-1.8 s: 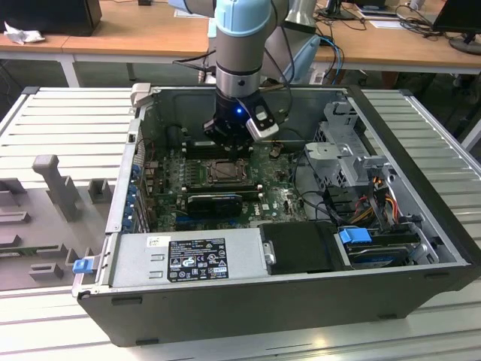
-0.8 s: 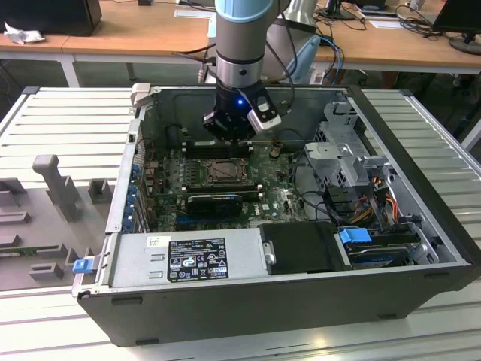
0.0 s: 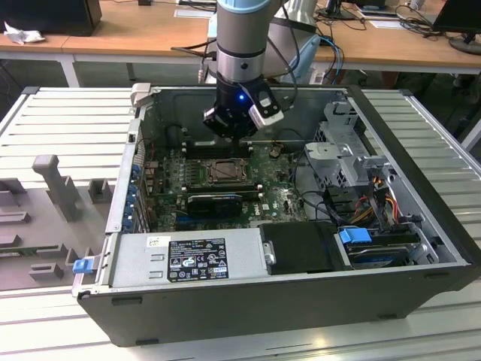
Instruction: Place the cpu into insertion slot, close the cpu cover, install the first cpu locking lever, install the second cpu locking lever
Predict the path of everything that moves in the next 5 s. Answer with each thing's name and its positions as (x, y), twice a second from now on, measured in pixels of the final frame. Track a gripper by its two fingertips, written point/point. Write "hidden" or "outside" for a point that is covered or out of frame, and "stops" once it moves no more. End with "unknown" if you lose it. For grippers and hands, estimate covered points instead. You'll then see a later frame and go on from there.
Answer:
gripper: (234, 150)/(234, 150) (236, 162)/(236, 162) (237, 166)/(237, 166) (238, 170)/(238, 170) (238, 171)/(238, 171) (232, 174)/(231, 174) (224, 177)/(224, 177) (219, 181)/(219, 181) (217, 183)/(217, 183) (211, 183)/(210, 183) (207, 184)/(206, 184)

